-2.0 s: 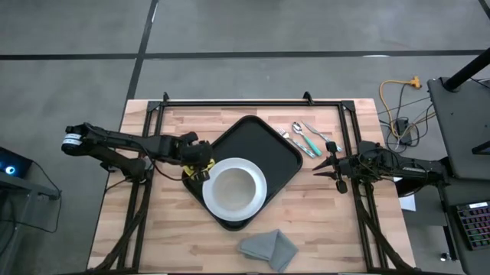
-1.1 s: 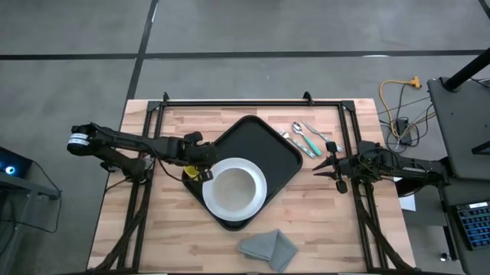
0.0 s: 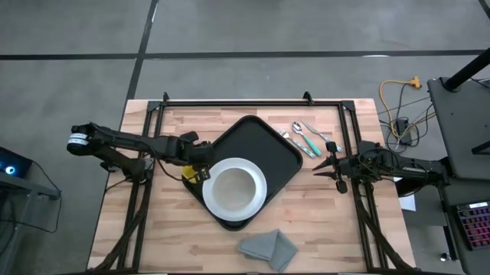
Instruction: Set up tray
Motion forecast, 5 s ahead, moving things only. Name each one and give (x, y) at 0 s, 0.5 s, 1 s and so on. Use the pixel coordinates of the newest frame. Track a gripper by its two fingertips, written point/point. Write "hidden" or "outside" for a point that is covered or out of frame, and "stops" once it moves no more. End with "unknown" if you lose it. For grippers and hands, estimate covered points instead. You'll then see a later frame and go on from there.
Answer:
robot's left gripper: (206, 154)/(207, 159) (218, 172)/(217, 177) (216, 185)/(214, 190) (201, 175)/(199, 181) (179, 168)/(177, 174) (183, 169)/(182, 175) (189, 171)/(188, 177) stops
robot's right gripper: (313, 174)/(312, 171) (313, 174)/(312, 171) (313, 174)/(312, 171) (313, 174)/(312, 171) (313, 174)/(312, 171) (313, 174)/(312, 171) (313, 174)/(312, 171) (313, 172)/(312, 169) (315, 169)/(314, 166) (315, 169)/(314, 165) (322, 163)/(321, 160)

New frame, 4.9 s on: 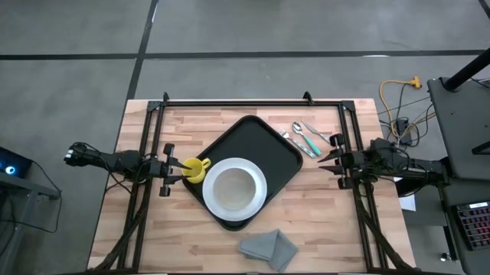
robot's right gripper: (318, 166)/(317, 162) (333, 158)/(331, 154) (342, 159)/(340, 156) (336, 168)/(334, 164) (316, 185)/(314, 181) (314, 192)/(313, 188) (306, 197)/(306, 193) (296, 208)/(296, 204) (286, 226)/(285, 223) (275, 244)/(274, 240) (272, 249)/(270, 246)

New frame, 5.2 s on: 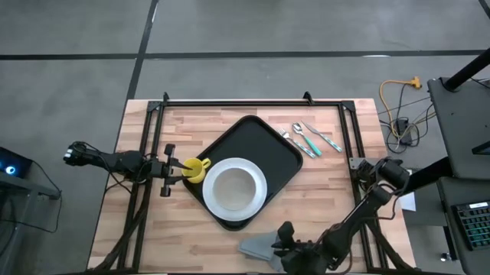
gray cloth napkin: (269, 249) (269, 249) (269, 249) (269, 249) (269, 250) (268, 249) (268, 244) (269, 234) (276, 215) (283, 196) (287, 176)
robot's right gripper: (273, 250)/(272, 245) (275, 259)/(270, 247) (272, 257)/(268, 247) (267, 254)/(263, 244) (264, 251)/(263, 247) (262, 247)/(262, 247) (264, 235)/(264, 235) (264, 220)/(264, 220) (265, 208)/(265, 208) (284, 180)/(284, 180) (284, 158)/(284, 158)

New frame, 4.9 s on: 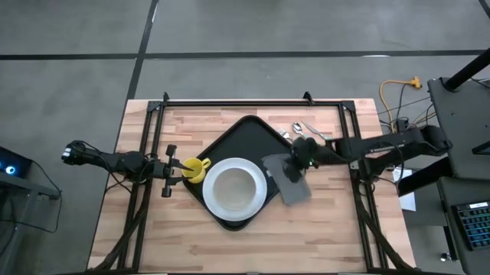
gray cloth napkin: (287, 178) (284, 168) (278, 159) (270, 155) stops
robot's right gripper: (286, 160)/(286, 160) (281, 148)/(281, 148) (273, 141)/(273, 141) (259, 138)/(259, 138) (261, 136)/(261, 136) (258, 136)/(259, 133) (258, 130)/(261, 124) (273, 138)/(276, 132) (284, 136)/(288, 130) (294, 142)/(298, 136) (301, 145)/(305, 140)

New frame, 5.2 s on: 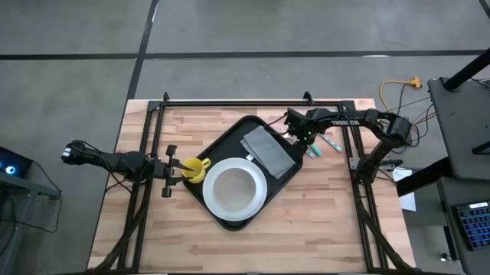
fork with patterned handle: (296, 143) (296, 143) (296, 143) (296, 142) (289, 131) (282, 136) (278, 143) (274, 147) (272, 148) (270, 150) (269, 151)
robot's right gripper: (300, 148)/(304, 143) (302, 150)/(305, 145) (303, 151)/(306, 147) (304, 149)/(305, 149) (295, 138)/(296, 138) (289, 142)/(289, 142) (285, 150)/(285, 150) (281, 155)/(281, 155) (277, 158)/(278, 157) stops

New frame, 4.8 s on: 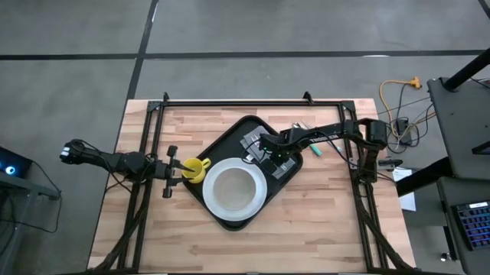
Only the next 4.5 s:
robot's right gripper: (276, 162)/(277, 161) (277, 160)/(278, 159) (277, 159)/(278, 158) (277, 157)/(278, 156) (277, 157)/(278, 156) (276, 157)/(279, 154) (275, 158)/(278, 155) (281, 154)/(283, 151) (295, 148)/(297, 146) (303, 141)/(305, 139)

